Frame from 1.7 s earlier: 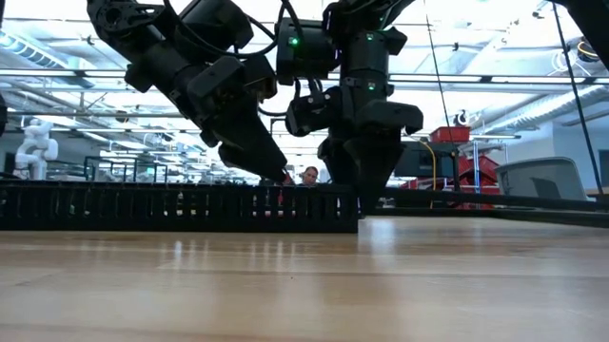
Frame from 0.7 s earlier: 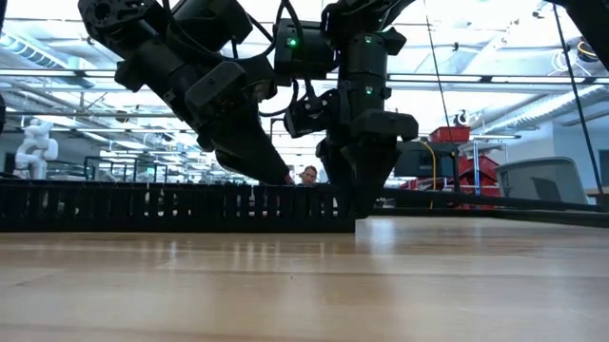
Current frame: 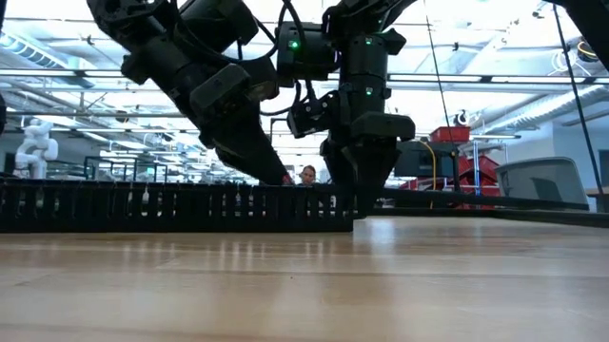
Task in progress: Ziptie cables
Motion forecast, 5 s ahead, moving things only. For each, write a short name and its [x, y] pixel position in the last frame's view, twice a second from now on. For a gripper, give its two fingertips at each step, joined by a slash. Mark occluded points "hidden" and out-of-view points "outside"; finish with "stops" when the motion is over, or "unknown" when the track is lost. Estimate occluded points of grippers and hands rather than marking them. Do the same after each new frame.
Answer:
robot's left gripper: [284, 183]/[287, 173] [261, 172]/[258, 166] [204, 162]/[196, 156] [143, 176]/[137, 180] [132, 141]/[125, 141] [113, 155]/[103, 146] [75, 188]/[61, 184] [75, 212]/[55, 219] [112, 202]/[103, 212] [139, 195]/[130, 206] [174, 160]/[165, 158]

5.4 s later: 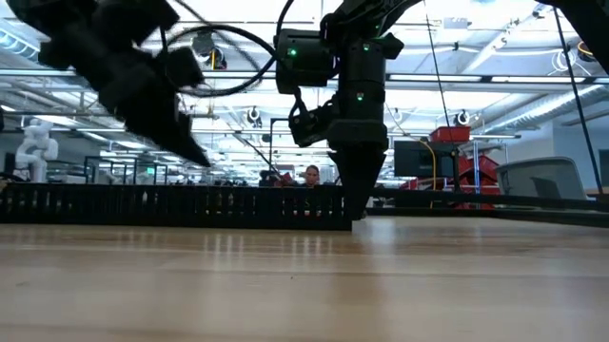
robot's left gripper: [210, 165]/[204, 160] [245, 168]/[243, 164] [262, 153]/[262, 150] [273, 157]/[272, 152] [273, 157]/[271, 151] [272, 157]/[271, 150] [284, 166]/[285, 161] [267, 186]/[270, 179] [233, 164]/[233, 152] [257, 146]/[259, 134] [250, 166]/[248, 156]
robot's right gripper: [353, 217]/[356, 213] [353, 217]/[355, 213] [355, 216]/[357, 213] [364, 217]/[362, 213] [374, 217]/[364, 213] [383, 217]/[371, 209] [360, 205]/[354, 199] [359, 200]/[353, 195] [349, 195]/[346, 191] [342, 186]/[342, 184] [339, 184]/[338, 182]

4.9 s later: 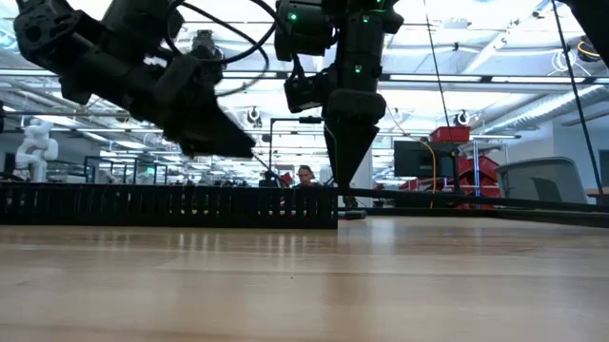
robot's left gripper: [254, 155]/[256, 144] [268, 163]/[267, 152] [272, 197]/[278, 198] [283, 187]/[289, 190] stops
robot's right gripper: [340, 184]/[339, 182] [340, 186]/[340, 183] [338, 184]/[339, 185] [335, 182]/[336, 185] [327, 176]/[328, 173] [325, 173]/[326, 180] [321, 173]/[320, 183] [318, 178]/[317, 187] [315, 182]/[314, 188] [308, 180]/[309, 186] [309, 180]/[310, 187]

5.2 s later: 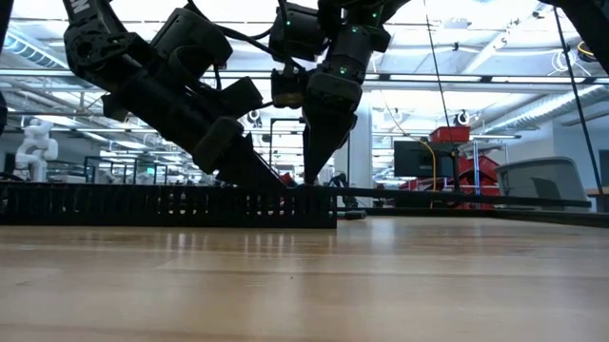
robot's left gripper: [281, 190]/[285, 193] [280, 191]/[285, 194] [280, 190]/[285, 194] [280, 191]/[284, 195] [279, 191]/[284, 195] [276, 195]/[282, 197] [276, 195]/[282, 198] [276, 195]/[282, 198] [276, 195]/[282, 198] [276, 194]/[283, 197] [287, 172]/[298, 173]
robot's right gripper: [308, 175]/[309, 182] [315, 176]/[314, 180] [314, 174]/[309, 176] [334, 164]/[325, 177] [338, 163]/[326, 179] [328, 171]/[319, 178] [317, 179]/[312, 186] [320, 181]/[315, 187] [323, 193]/[318, 198] stops

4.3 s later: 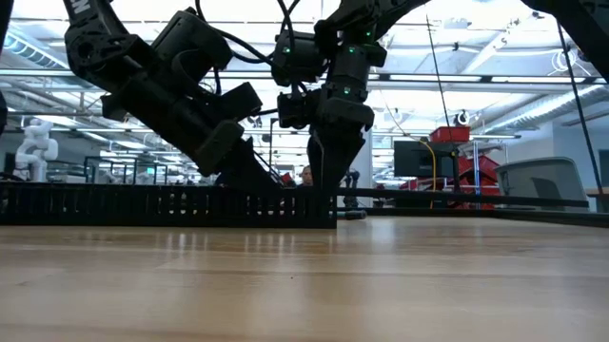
robot's left gripper: [276, 194]/[283, 197] [280, 186]/[289, 189] [292, 163]/[304, 161] [301, 174]/[301, 174] [303, 174]/[303, 174] [299, 195]/[299, 195] [299, 191]/[299, 191] [285, 189]/[287, 189] [283, 186]/[285, 186] [272, 176]/[279, 173] [270, 193]/[277, 189]

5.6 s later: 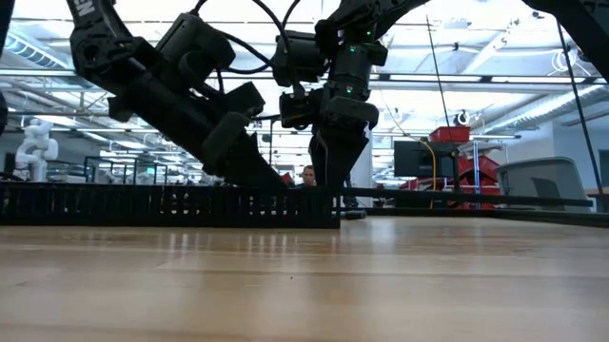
robot's left gripper: [280, 196]/[286, 195] [282, 198]/[289, 198] [283, 198]/[290, 198] [286, 195]/[293, 194] [287, 196]/[292, 196] [289, 192]/[294, 193] [289, 193]/[294, 193] [288, 196]/[294, 195] [276, 206]/[284, 211] [264, 195]/[270, 199] [258, 194]/[266, 193]

